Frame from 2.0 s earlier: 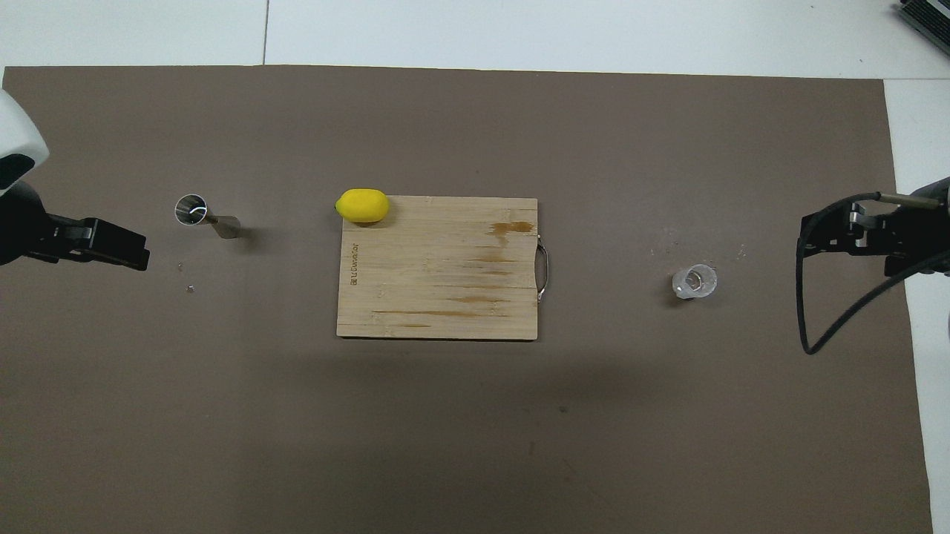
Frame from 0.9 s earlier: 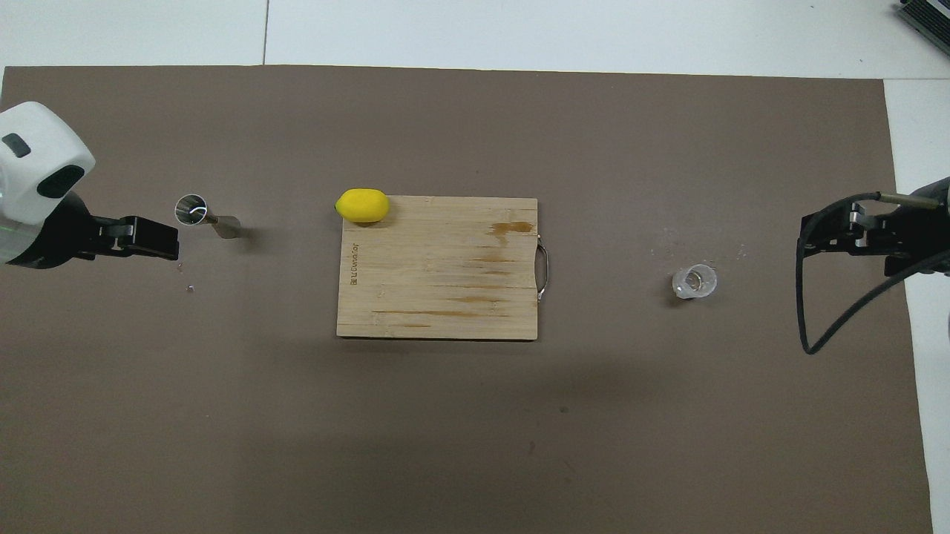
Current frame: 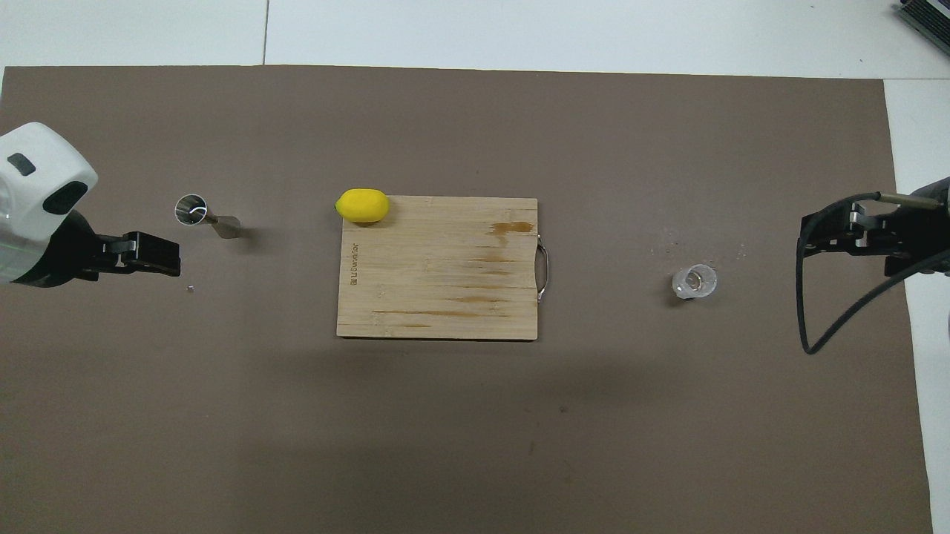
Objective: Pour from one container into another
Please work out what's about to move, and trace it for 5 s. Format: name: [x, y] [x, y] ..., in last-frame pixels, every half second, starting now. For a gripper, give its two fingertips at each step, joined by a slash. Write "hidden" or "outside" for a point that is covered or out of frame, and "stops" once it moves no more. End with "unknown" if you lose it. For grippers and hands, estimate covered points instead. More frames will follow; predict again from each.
robot's left gripper: [173, 266]/[96, 271] [198, 284]/[144, 316] [209, 259]/[177, 311] [146, 239]/[132, 303] [145, 202]/[142, 265] [158, 184]/[162, 242] [159, 171]/[167, 226] [175, 182]/[179, 238] [178, 184]/[182, 241] [184, 187]/[188, 243] [189, 192]/[193, 246]

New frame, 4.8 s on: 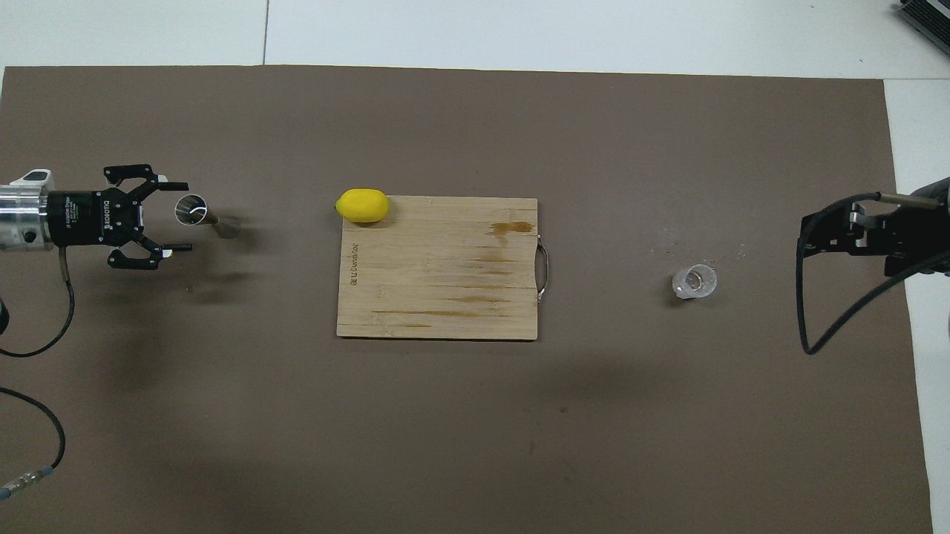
metal jigger: [206, 217] [206, 217] [206, 217] [206, 217] [207, 220] [207, 221] [210, 220] [236, 218] [273, 222] [365, 225] [440, 218]
robot's left gripper: [186, 189]/[190, 245] [191, 194]/[195, 246] [194, 193]/[198, 246] [198, 193]/[201, 245] [203, 200]/[205, 237] [204, 203]/[206, 234] [208, 203]/[210, 232] [225, 195]/[225, 227] [288, 207]/[286, 241] [365, 204]/[369, 237] [444, 194]/[455, 224]
robot's right gripper: [886, 266]/[803, 248] [886, 266]/[803, 248] [886, 266]/[803, 248] [886, 266]/[803, 248] [886, 266]/[803, 248] [886, 266]/[803, 248] [886, 266]/[803, 248] [887, 267]/[803, 250] [888, 268]/[807, 246] [868, 279]/[803, 232] [824, 285]/[788, 223]

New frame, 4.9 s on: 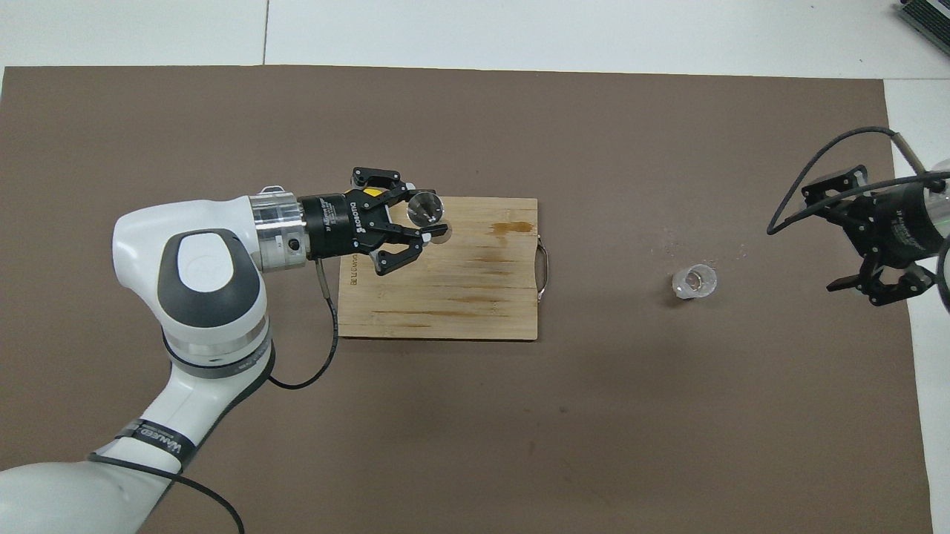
metal jigger: [429, 215] [486, 234] [494, 245] stops
small clear cup: [693, 282] [693, 282] [693, 282] [693, 282] [693, 282] [693, 282] [687, 280] [669, 259] [645, 238] [602, 195] [554, 186]
robot's left gripper: [432, 193]/[442, 223] [487, 216]/[502, 243] [496, 226]/[510, 253] [495, 226]/[507, 254] [494, 228]/[507, 255] [493, 227]/[507, 257] [484, 218]/[507, 270] [497, 214]/[521, 269] [491, 188]/[509, 254] [404, 144]/[403, 219] [335, 140]/[300, 208]
robot's right gripper: [833, 281]/[793, 221] [792, 289]/[770, 230] [751, 285]/[737, 232] [719, 299]/[706, 250] [701, 308]/[686, 260] [696, 307]/[683, 266] [681, 294]/[672, 267] [667, 282]/[659, 254] [629, 251]/[624, 221] [589, 212]/[589, 180] [552, 204]/[550, 171]

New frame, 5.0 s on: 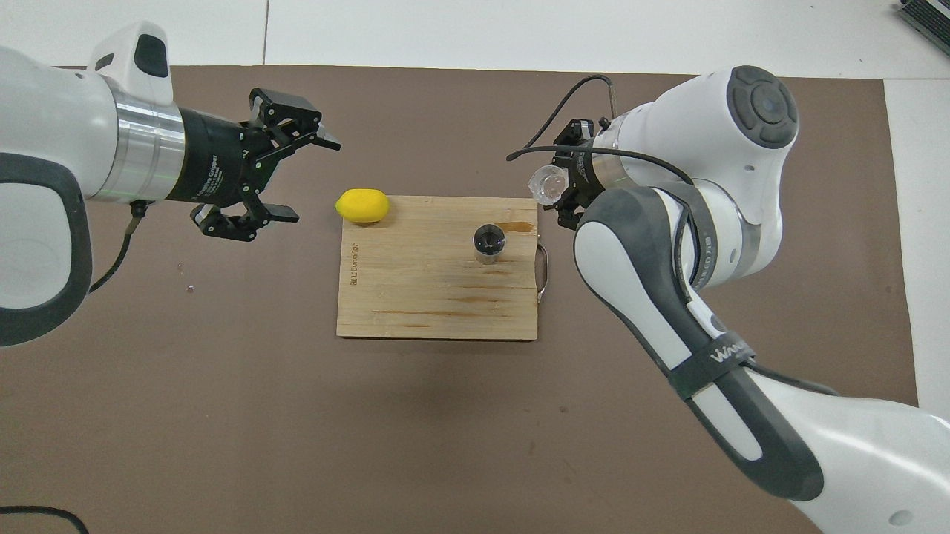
small clear cup: [549, 185] [539, 206] [528, 218] hidden hidden hidden hidden hidden hidden hidden hidden
robot's left gripper: [330, 144]/[293, 210] [219, 175]/[152, 205] [167, 249]/[90, 261] [153, 262]/[74, 275] [153, 258]/[74, 270] [131, 265]/[51, 265] [132, 266]/[53, 265] [130, 268]/[49, 265] [130, 258]/[48, 255] [122, 258]/[40, 256] [122, 258]/[40, 256]
robot's right gripper: [550, 205]/[548, 173] [543, 224]/[535, 193] [532, 231]/[522, 200] [524, 237]/[510, 209] [531, 233]/[515, 206] stops

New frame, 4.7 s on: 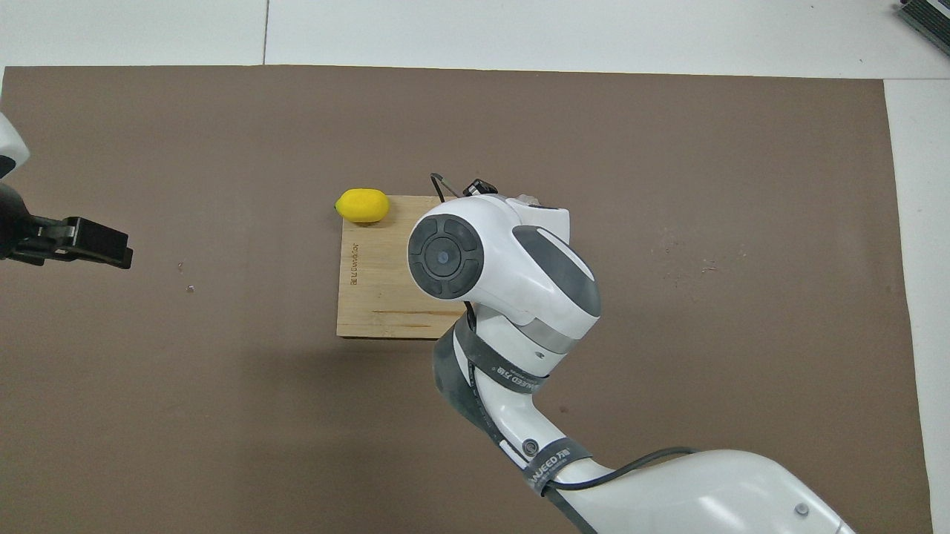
small clear cup: hidden hidden hidden hidden [563, 207] [623, 235] [673, 260] [703, 277] stops
robot's right gripper: [528, 229]/[508, 206] [530, 232]/[510, 208] [521, 232]/[503, 206] [533, 224]/[519, 195] [564, 223]/[555, 193] [612, 244]/[605, 215] [671, 277]/[666, 249] [700, 296]/[695, 269] [718, 294]/[710, 241] [775, 292]/[747, 240] [769, 291]/[709, 262]

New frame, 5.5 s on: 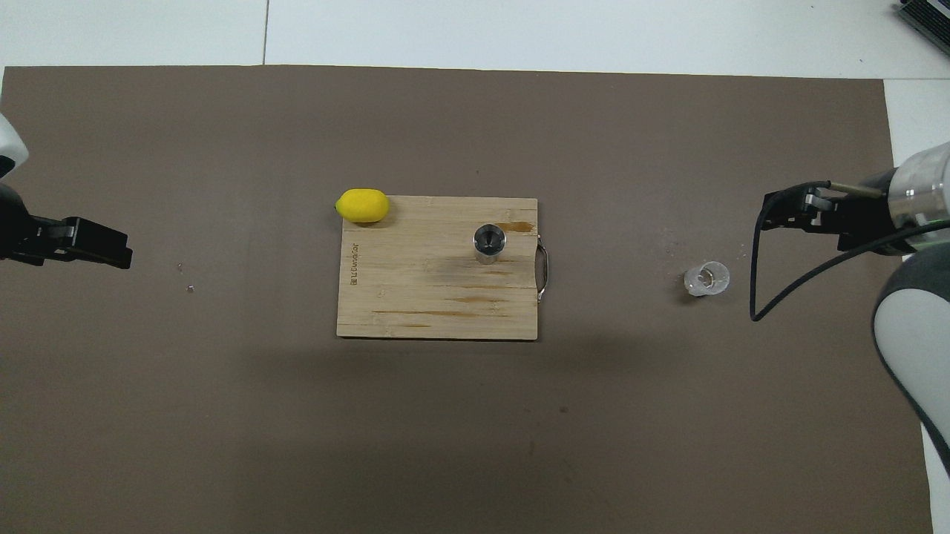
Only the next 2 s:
robot's right gripper: [837, 241]/[764, 222] [880, 253]/[800, 235] [893, 260]/[810, 249] [874, 246]/[789, 241] [870, 255]/[786, 245]

